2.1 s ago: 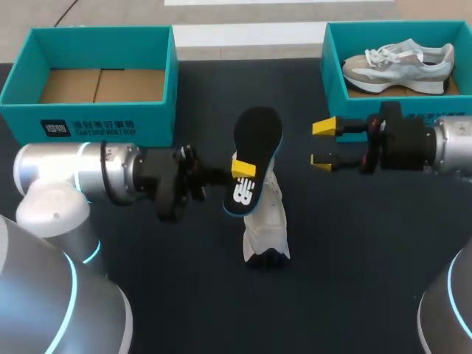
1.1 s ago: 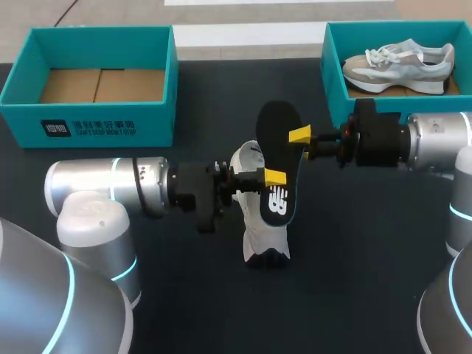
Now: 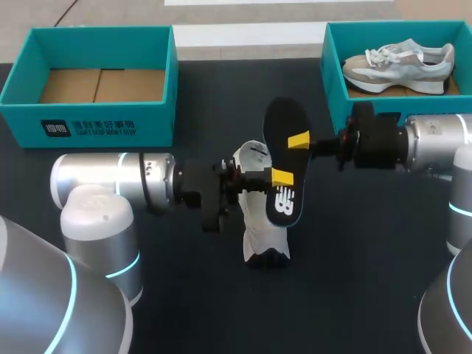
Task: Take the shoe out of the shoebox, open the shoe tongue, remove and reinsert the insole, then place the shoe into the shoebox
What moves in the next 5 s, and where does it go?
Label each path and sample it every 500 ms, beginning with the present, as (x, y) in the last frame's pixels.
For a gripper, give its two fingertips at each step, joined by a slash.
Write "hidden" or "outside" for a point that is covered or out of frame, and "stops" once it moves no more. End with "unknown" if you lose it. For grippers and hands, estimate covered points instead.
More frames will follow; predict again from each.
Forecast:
black insole with white logo: (285, 161) (286, 162) (286, 167) (284, 173) (282, 174) (284, 173) (286, 171) (284, 169) stops
robot's left gripper: (293, 183)/(293, 184) (282, 174)/(280, 189) (259, 153)/(248, 180) (266, 134)/(242, 163) (268, 129)/(239, 157) (278, 123)/(237, 145) (285, 115)/(239, 132) (292, 120)/(244, 129) (297, 120)/(250, 127) (299, 120)/(253, 127) (300, 106)/(255, 123)
robot's right gripper: (288, 148)/(288, 149) (288, 148)/(288, 149) (287, 152)/(287, 153) (284, 159)/(284, 160) (281, 160)/(280, 161) (285, 157)/(285, 158) (284, 154)/(284, 156) (282, 153)/(282, 154) stops

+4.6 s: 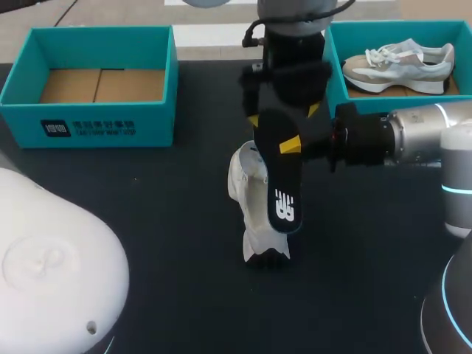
robot's left gripper: (302, 116)/(257, 125) (297, 107)/(251, 125) (272, 122)/(228, 141) (256, 119)/(220, 145) (246, 126)/(219, 157) (241, 124)/(224, 154) (252, 119)/(246, 151) (267, 128)/(265, 142) (278, 133)/(277, 141) (280, 141)/(279, 143) (280, 143)/(280, 146)

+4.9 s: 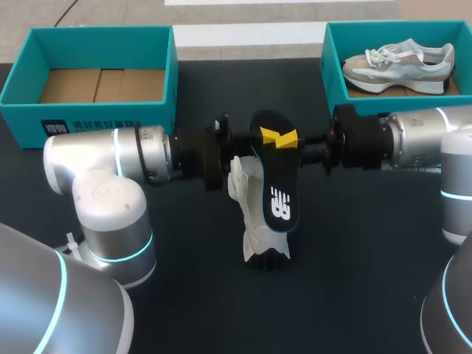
black insole with white logo: (277, 170) (268, 170) (261, 168) (259, 165) (259, 165) (258, 164) (258, 163) (257, 166) (256, 176) (256, 186) (255, 195)
robot's left gripper: (279, 141)/(279, 143) (275, 147)/(275, 149) (265, 142)/(265, 145) (264, 141)/(264, 144) (264, 142)/(263, 145) (264, 142)/(263, 145) (264, 142)/(263, 145) (261, 142)/(260, 145) (258, 168)/(258, 171) (265, 180)/(265, 183) (263, 186)/(263, 190)
robot's right gripper: (275, 149)/(275, 158) (289, 139)/(293, 165) (302, 142)/(314, 151) (299, 144)/(317, 147) (299, 151)/(314, 132) (306, 163)/(311, 127) (303, 168)/(305, 130) (311, 181)/(313, 143) (322, 201)/(315, 160) (318, 205)/(311, 164) (323, 206)/(311, 164)

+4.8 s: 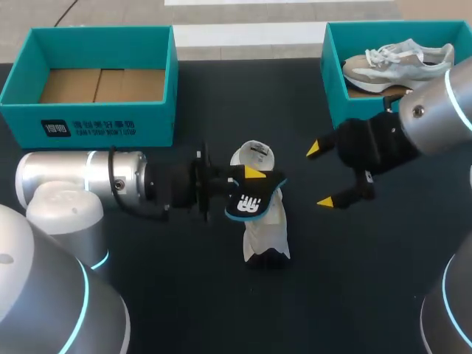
black insole with white logo: (255, 192) (254, 198) (253, 204) (252, 206) (253, 207) (253, 208) (256, 211) (260, 215) (262, 215) (263, 213) (263, 209)
robot's left gripper: (265, 180)/(265, 184) (258, 194)/(258, 198) (259, 197)/(259, 200) (263, 197)/(263, 200) (263, 199)/(263, 202) (263, 201)/(263, 204) (267, 207)/(267, 210) (269, 212)/(269, 215) (272, 212)/(272, 215) (271, 207)/(271, 214) (274, 200)/(274, 213)
robot's right gripper: (320, 204)/(311, 162) (319, 208)/(307, 168) (306, 214)/(296, 176) (292, 223)/(282, 185) (290, 222)/(280, 184) stops

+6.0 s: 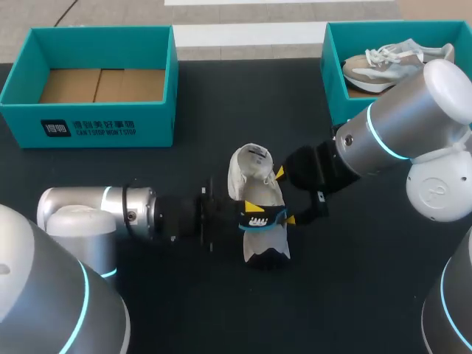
black insole with white logo: (262, 212) (262, 206) (263, 204) (263, 203) (263, 202) (263, 201) (264, 199) (264, 198) stops
robot's left gripper: (263, 214)/(263, 218) (261, 212)/(261, 215) (264, 204)/(263, 213) (259, 216)/(259, 218) (262, 209)/(262, 212) (264, 205)/(263, 220) (261, 220)/(261, 222) (263, 212)/(263, 214) (265, 196)/(266, 218) (268, 216)/(268, 219) (263, 211)/(263, 213)

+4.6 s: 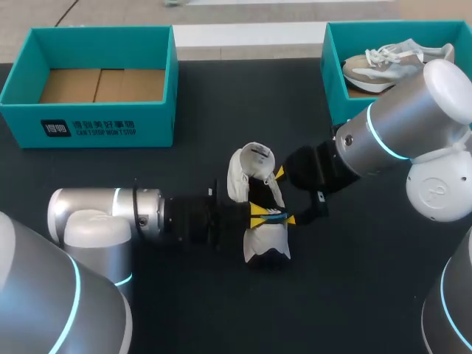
robot's left gripper: (267, 216)/(267, 218) (264, 212)/(264, 214) (264, 196)/(263, 221) (261, 188)/(260, 217) (251, 165)/(238, 207) (250, 159)/(226, 198) (253, 162)/(225, 198) (256, 154)/(221, 180) (261, 144)/(236, 154) (254, 146)/(253, 146) (260, 168)/(259, 168)
robot's right gripper: (288, 222)/(279, 185) (288, 222)/(279, 185) (288, 222)/(279, 185) (288, 222)/(279, 185) (288, 222)/(279, 185) (288, 222)/(279, 185) (300, 216)/(295, 179) (335, 209)/(323, 172) (361, 193)/(349, 155) (365, 192)/(352, 154) (365, 192)/(352, 154)

